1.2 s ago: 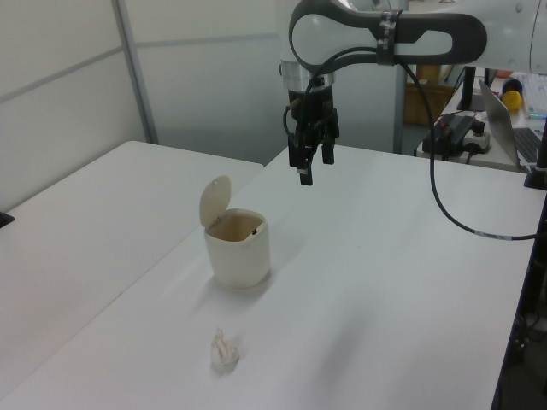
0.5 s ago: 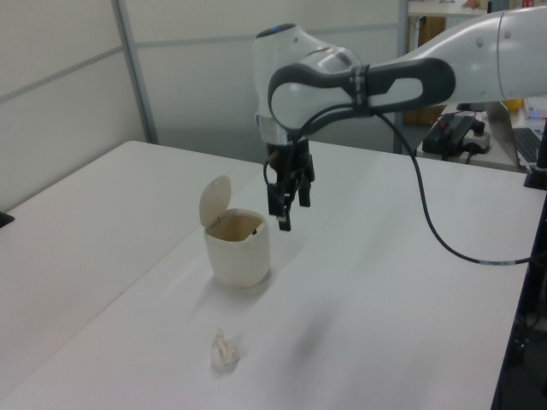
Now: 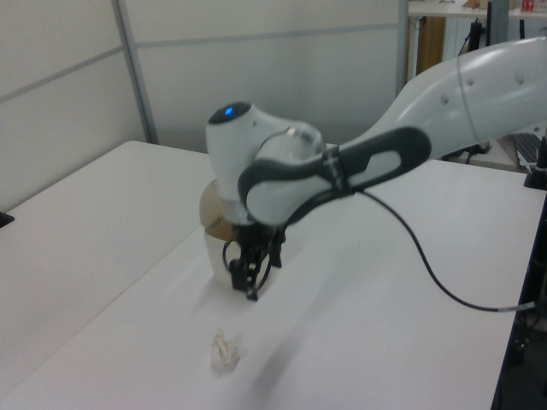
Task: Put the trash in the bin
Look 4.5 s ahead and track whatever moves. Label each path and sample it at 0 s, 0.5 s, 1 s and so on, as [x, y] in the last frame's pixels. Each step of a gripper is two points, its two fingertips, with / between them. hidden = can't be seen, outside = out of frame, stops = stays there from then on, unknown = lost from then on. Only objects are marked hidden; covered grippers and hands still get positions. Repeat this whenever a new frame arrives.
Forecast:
crumpled white paper: [224, 351] [219, 344] [211, 336] [204, 336] [201, 336] [199, 332] [188, 313] [215, 234] [241, 206] hidden
gripper: [278, 263]/[257, 292] [255, 316]/[232, 349] [243, 320]/[218, 354] [222, 317]/[193, 349] [214, 317]/[184, 347] [215, 324]/[189, 352] [194, 314]/[180, 326] [214, 232]/[201, 240] [258, 200]/[245, 206] [254, 203]/[234, 212]

